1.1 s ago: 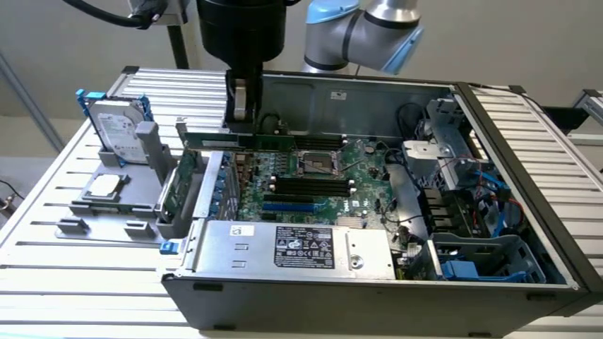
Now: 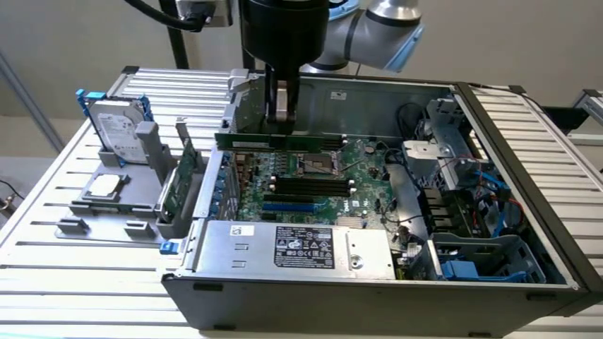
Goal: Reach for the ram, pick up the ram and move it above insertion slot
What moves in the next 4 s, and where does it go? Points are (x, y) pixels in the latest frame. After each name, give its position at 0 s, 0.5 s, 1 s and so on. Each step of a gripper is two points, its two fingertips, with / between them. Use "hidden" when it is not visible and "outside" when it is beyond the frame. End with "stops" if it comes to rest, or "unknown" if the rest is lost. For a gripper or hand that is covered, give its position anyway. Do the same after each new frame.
green RAM stick: (269, 142) (280, 139) (291, 135) (301, 132) (310, 125) (316, 119) (320, 114) stops
gripper: (282, 144)/(283, 146) (295, 144)/(295, 146) (307, 141)/(307, 143) (315, 134)/(315, 136) (321, 127)/(321, 129) (327, 120)/(327, 122) (330, 116)/(331, 118) stops

